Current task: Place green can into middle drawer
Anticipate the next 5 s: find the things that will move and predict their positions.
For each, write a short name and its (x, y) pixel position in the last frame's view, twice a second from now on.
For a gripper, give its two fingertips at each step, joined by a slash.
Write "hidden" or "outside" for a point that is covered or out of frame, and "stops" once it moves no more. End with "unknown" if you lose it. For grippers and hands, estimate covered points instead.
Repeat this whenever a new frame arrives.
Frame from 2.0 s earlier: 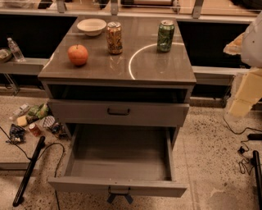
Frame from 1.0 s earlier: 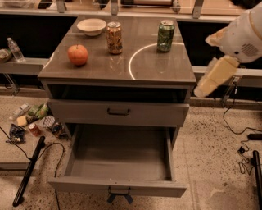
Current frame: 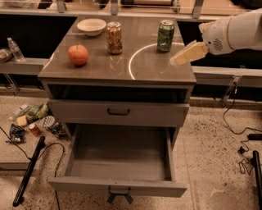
green can: (165, 36) (165, 36) (165, 36) (165, 36) (165, 36) (165, 36) (165, 36) (166, 35) (175, 35) (184, 36) (181, 52)
robot gripper: (172, 62)/(199, 27) (172, 60)/(200, 26) (172, 52)/(203, 22) (170, 43)/(198, 19) (163, 39)/(188, 21) (160, 37)/(179, 23) (158, 34)/(170, 25) (159, 33)/(169, 25) (167, 34)/(178, 23) (176, 34)/(188, 22) (172, 51)/(185, 38)

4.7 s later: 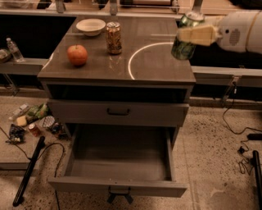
green can: (187, 36) (178, 60) (168, 85) (156, 113) (146, 132) (139, 139) (129, 143) (117, 148) (111, 152) (107, 154) (103, 156)
robot gripper: (179, 34)/(191, 21) (169, 60)/(181, 47) (159, 85)/(172, 72) (147, 114)/(159, 101) (136, 134)/(147, 120) (130, 142)/(140, 127) (120, 146)/(129, 130) (109, 152)/(117, 137) (103, 156)/(111, 139) (98, 158)/(108, 138) (94, 160)/(105, 137)

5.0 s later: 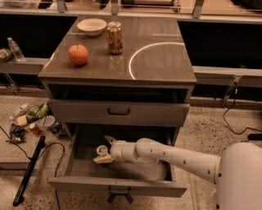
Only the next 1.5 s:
robot gripper: (94, 160)/(105, 137) (106, 159)/(121, 137) (118, 158)/(137, 138) (126, 157)/(147, 138)

